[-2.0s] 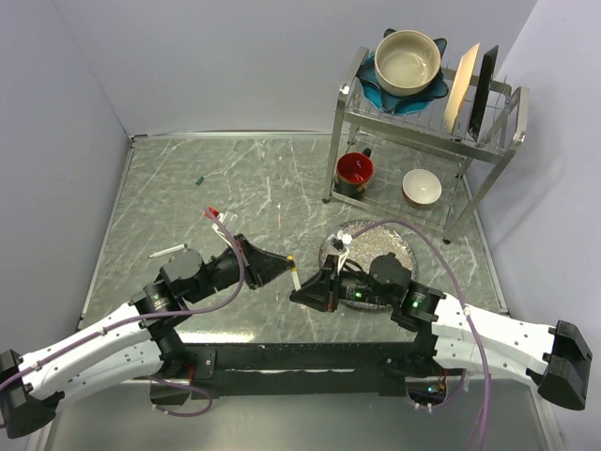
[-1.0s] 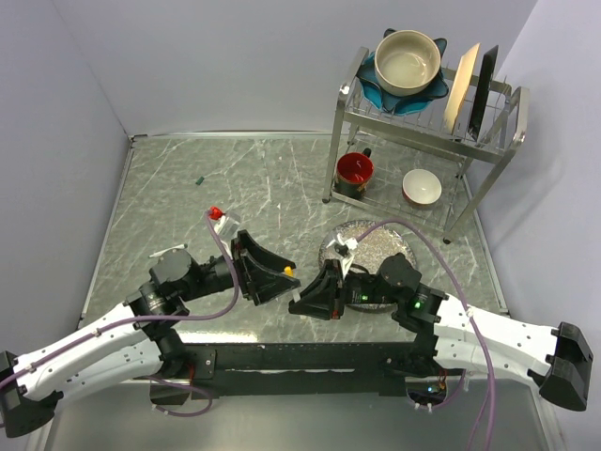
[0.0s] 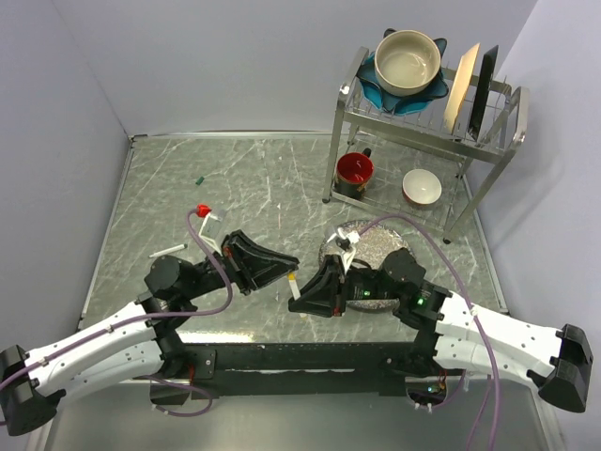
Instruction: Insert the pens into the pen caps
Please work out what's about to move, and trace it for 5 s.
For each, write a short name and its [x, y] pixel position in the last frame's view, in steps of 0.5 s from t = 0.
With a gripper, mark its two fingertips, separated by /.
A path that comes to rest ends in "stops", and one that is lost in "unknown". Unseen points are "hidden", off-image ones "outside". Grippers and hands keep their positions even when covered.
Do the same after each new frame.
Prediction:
white pen with yellow cap: [296, 293] [296, 284] [296, 274] [288, 267] [267, 262] [246, 257] stops
robot's left gripper: [298, 265]/[298, 265] [292, 248]/[292, 249] [293, 243]/[293, 243] [294, 227]/[295, 228] [290, 220]/[291, 220] [246, 230]/[248, 230] [240, 237]/[241, 237] [235, 240]/[250, 239] [171, 226]/[183, 204] [161, 257]/[162, 237] [166, 263]/[166, 248]
robot's right gripper: [288, 303]/[288, 299] [286, 288]/[286, 284] [288, 280]/[289, 276] [287, 269]/[288, 266] [302, 284]/[308, 266] [316, 292]/[321, 270] [321, 296]/[328, 274] [325, 298]/[332, 275] [328, 299]/[336, 275] [329, 296]/[339, 272] [324, 293]/[335, 271]

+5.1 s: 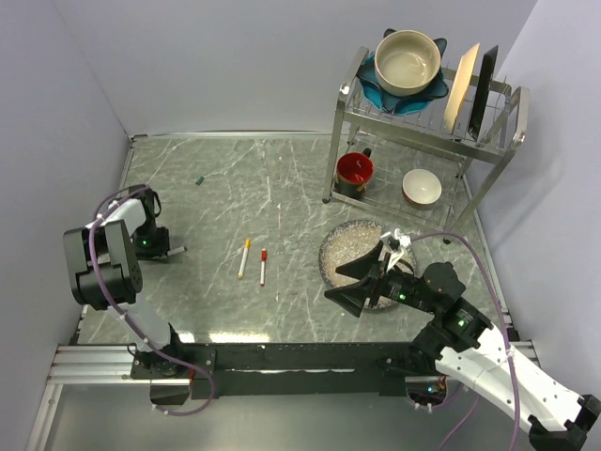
white pen with green tip: [169, 253] [195, 249] [233, 249] [291, 260] [301, 268] [301, 261] [302, 262] [304, 264] [309, 265] [327, 268] [329, 271]
robot's left gripper: [165, 263]/[166, 252] [168, 259]/[168, 258] [244, 237]/[244, 237] [294, 261]/[294, 261] [304, 269]/[304, 269] [303, 261]/[303, 261] [303, 261]/[303, 261] [305, 264]/[305, 264] [281, 231]/[301, 239] [184, 179]/[213, 165] [181, 176]/[202, 166]
robot's right gripper: [324, 291]/[335, 269] [319, 287]/[330, 268] [310, 283]/[323, 267] [301, 280]/[309, 265] [294, 281]/[297, 273] [292, 278]/[293, 274] [292, 280]/[293, 278] [295, 281]/[295, 279] [300, 281]/[301, 278] [318, 285]/[319, 282] [320, 287]/[321, 284]

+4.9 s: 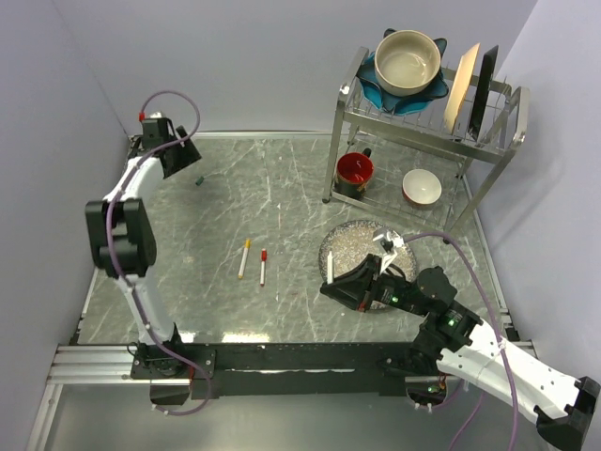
white pen with green tip: [330, 272] [329, 271] [329, 271] [333, 271] [334, 272] [334, 272] [333, 270] [321, 275] [301, 275] [282, 273] [277, 275]
green pen cap: [199, 180] [199, 180] [199, 180] [201, 182] [201, 182] [202, 181] [213, 207] [269, 227] [279, 236] [272, 242] [272, 243]
robot's left gripper: [178, 169]/[199, 157] [189, 181]/[205, 175] [195, 181]/[205, 179] [201, 182]/[205, 181] [197, 182]/[204, 180] [198, 178]/[203, 177] [207, 200]/[207, 200] [271, 206]/[272, 206] [283, 231]/[284, 231] [270, 232]/[270, 232] [269, 232]/[269, 232]
robot's right gripper: [320, 287]/[321, 285] [321, 286]/[322, 284] [319, 286]/[321, 283] [323, 286]/[324, 283] [325, 287]/[326, 284] [325, 287]/[326, 284] [323, 286]/[325, 283] [318, 286]/[320, 284] [290, 301]/[292, 299] [275, 290]/[277, 288] [270, 294]/[272, 292]

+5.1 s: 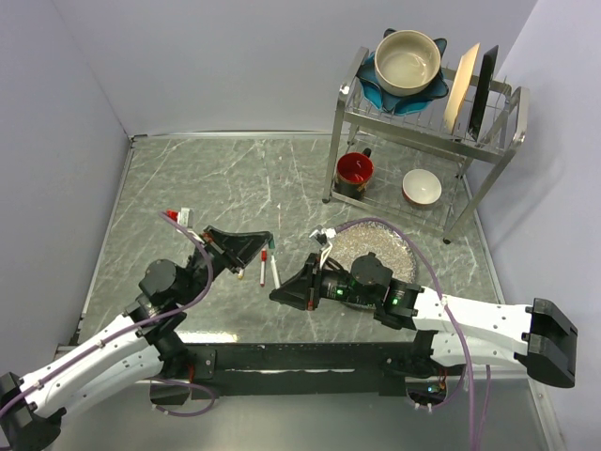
white pen with green tip: [276, 276] [274, 275] [274, 279] [278, 285] [282, 290] [283, 293] [281, 296] [278, 297] [276, 296] [278, 285] [284, 280]
green pen cap: [271, 243] [270, 250] [270, 257] [273, 262] [278, 266] [278, 269] [275, 274] [272, 275] [269, 275] [268, 263] [272, 257]
robot's left gripper: [269, 233]/[269, 233] [269, 242]/[270, 242] [266, 247]/[266, 249] [270, 247]/[270, 260] [280, 256]/[277, 275] [280, 251]/[275, 273] [282, 246]/[280, 263] [281, 260]/[281, 260] [278, 263]/[277, 263] [275, 248]/[274, 249] [284, 246]/[283, 246]
robot's right gripper: [270, 294]/[272, 292] [269, 291]/[270, 289] [267, 296]/[268, 293] [272, 304]/[272, 301] [277, 310]/[276, 306] [278, 311]/[277, 308] [276, 316]/[275, 312] [273, 316]/[273, 313] [272, 315]/[272, 311] [274, 301]/[273, 297] [284, 294]/[283, 291]

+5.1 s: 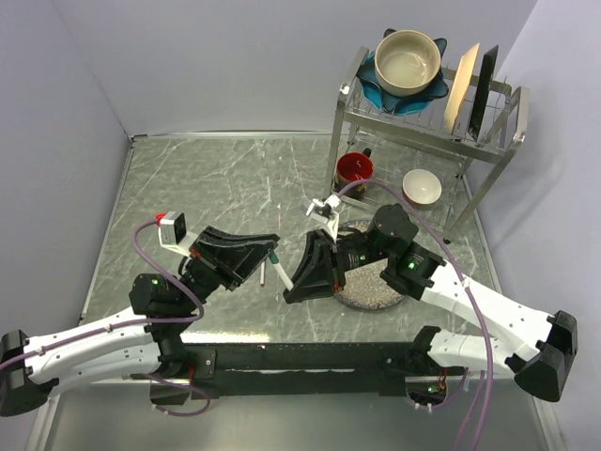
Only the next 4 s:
white pen with green tip: [285, 279] [289, 268] [289, 251] [287, 250] hidden hidden [284, 262] stops
green pen cap: [273, 256] [273, 249] [280, 229] [283, 229] hidden hidden hidden [282, 245] [282, 245]
robot's left gripper: [283, 246]/[283, 247] [280, 244]/[280, 245] [285, 209]/[291, 215] [232, 205]/[262, 215] [228, 243]/[261, 249] [204, 239]/[235, 240] [196, 242]/[224, 245] [209, 248]/[232, 258] [226, 251]/[250, 265]
robot's right gripper: [284, 294]/[283, 290] [290, 283]/[287, 279] [285, 263]/[283, 259] [283, 265]/[285, 265] [283, 265]/[287, 266] [286, 269]/[290, 269] [285, 271]/[295, 272] [294, 248]/[323, 246] [335, 241]/[361, 238]

